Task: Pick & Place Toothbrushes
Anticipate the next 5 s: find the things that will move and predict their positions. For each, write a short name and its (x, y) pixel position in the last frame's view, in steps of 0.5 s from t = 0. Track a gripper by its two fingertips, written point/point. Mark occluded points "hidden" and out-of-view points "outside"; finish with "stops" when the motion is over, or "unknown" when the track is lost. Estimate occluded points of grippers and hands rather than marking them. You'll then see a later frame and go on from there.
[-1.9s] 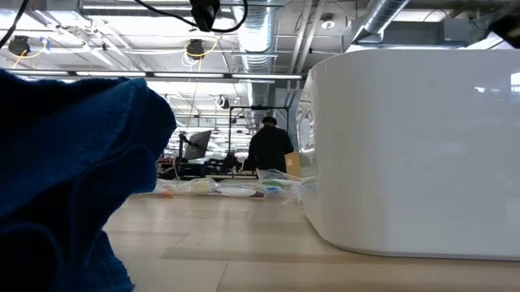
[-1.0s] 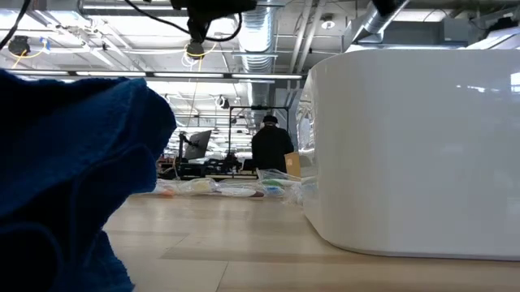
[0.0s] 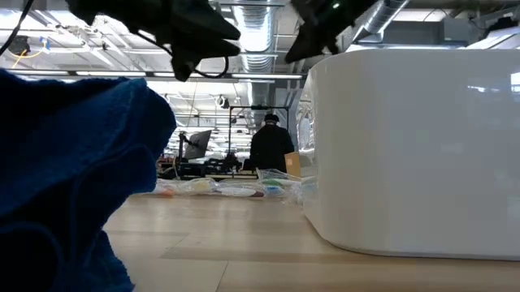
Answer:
robot's left gripper: (239, 50)/(239, 37) (192, 17)/outside (166, 73)/(165, 72) (158, 58)/(158, 58) (157, 57)/(157, 57) (158, 57)/(158, 57) (158, 57)/(158, 57) (157, 57)/(157, 57) (191, 82)/(191, 82) (230, 132)/(230, 132) (260, 125)/(260, 125)
robot's right gripper: (285, 64)/(285, 64) (255, 113)/(255, 113) (258, 143)/(258, 143) (253, 158)/(253, 158) (262, 166)/(262, 166) (264, 168)/(264, 168) (261, 165)/(261, 165) (257, 153)/(257, 153) (259, 41)/(259, 41) outside outside

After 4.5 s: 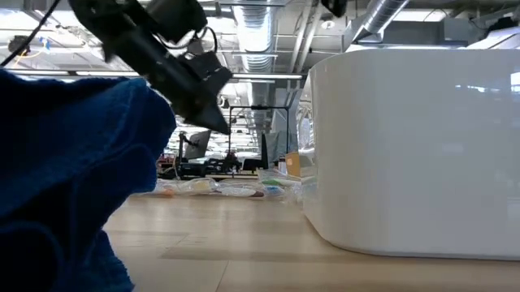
blue towel: (71, 174) (71, 174) (71, 174) (73, 186) (71, 203) (71, 195) stops
robot's left gripper: (230, 132)/(230, 132) (260, 125)/(260, 125) (270, 151)/(270, 151) (249, 177)/(249, 177) (238, 185)/(238, 185) (240, 187)/(240, 187) (229, 188)/(229, 188) (249, 175)/(249, 175) (260, 171)/(260, 171) (266, 166)/(264, 171) (269, 164)/(266, 171)

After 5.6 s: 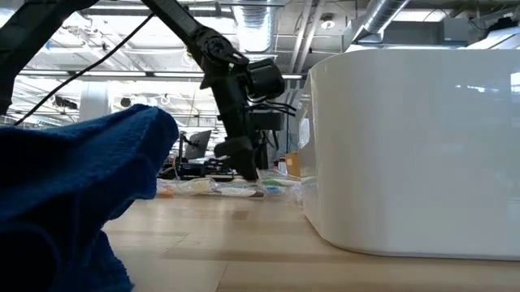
pink toothbrush in clear wrapper: (264, 182) (264, 182) (262, 181) (266, 151) (276, 108) (285, 68) (271, 78) (249, 104) (253, 93) (266, 81) (276, 72)
robot's left gripper: (260, 179)/(255, 186) (258, 186)/(254, 193) (254, 190)/(254, 191) (259, 164)/(259, 164) (271, 91)/(271, 91) (274, 72)/(274, 72) (263, 75)/(263, 75) (243, 107)/(243, 107) (250, 95)/(250, 95) (262, 79)/(262, 79) (269, 72)/(269, 72)
robot's right gripper: outside outside outside outside outside outside (333, 2)/(326, 15) (307, 52)/(302, 57) (307, 61)/(299, 68) (313, 66)/(304, 72) (318, 71)/(311, 75)

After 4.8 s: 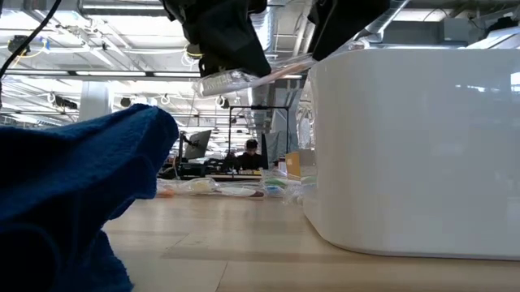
pink toothbrush in clear wrapper: (274, 72) (280, 71) (285, 67) (326, 37) (359, 13) hidden hidden hidden hidden hidden hidden
robot's left gripper: (267, 74)/(267, 74) (272, 70)/(272, 70) (275, 67)/(275, 67) outside outside outside outside outside outside outside outside
robot's right gripper: (315, 68)/(307, 73) (321, 73)/(315, 76) (328, 75)/(325, 77) (354, 81)/(350, 82) outside outside outside outside outside outside outside

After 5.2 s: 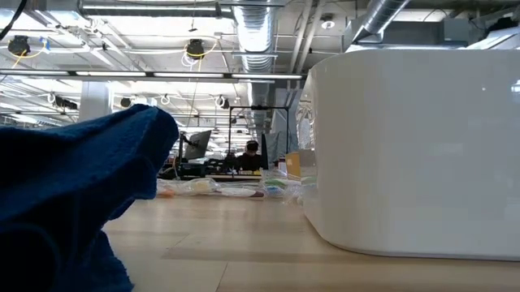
robot's left gripper: outside outside outside outside outside outside (225, 38)/(225, 35) (208, 65)/(208, 63) (191, 100)/(192, 99) (199, 117)/(200, 116) (255, 70)/(255, 68)
robot's right gripper: outside outside outside outside outside (514, 78)/(514, 78) (412, 68)/(412, 68) outside outside outside outside

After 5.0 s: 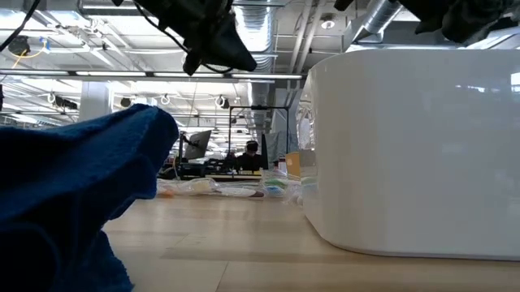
robot's left gripper: (255, 70)/(255, 68) (240, 91)/(241, 91) (208, 136)/(209, 136) (208, 145)/(209, 145) (204, 184)/(204, 184) (207, 181)/(206, 181) (203, 183)/(202, 184) (206, 184)/(206, 185) (205, 194)/(204, 196) (209, 180)/(209, 182) (208, 181)/(207, 183)

